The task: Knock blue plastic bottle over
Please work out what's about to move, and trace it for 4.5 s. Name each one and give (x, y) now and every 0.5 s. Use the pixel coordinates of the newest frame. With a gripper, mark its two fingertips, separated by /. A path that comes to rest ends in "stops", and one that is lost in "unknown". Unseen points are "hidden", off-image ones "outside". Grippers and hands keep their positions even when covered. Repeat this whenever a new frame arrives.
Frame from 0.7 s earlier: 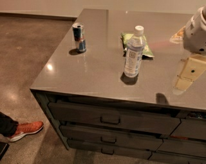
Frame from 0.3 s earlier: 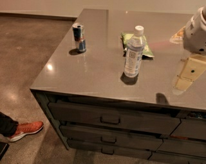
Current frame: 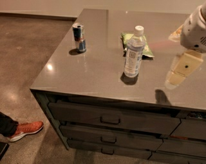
clear plastic water bottle: (134, 53) (134, 53) (134, 53) (134, 53) (132, 54) (132, 53) (136, 50) (142, 48) (150, 50) (156, 53)
robot gripper: (169, 87)/(170, 38) (157, 74)/(166, 34) (144, 68)/(157, 35) (132, 64)/(146, 38) (127, 60)/(137, 43) (124, 56)/(131, 45) (127, 53)/(133, 43) (132, 52)/(137, 41) (140, 55)/(143, 43) (146, 58)/(148, 46)

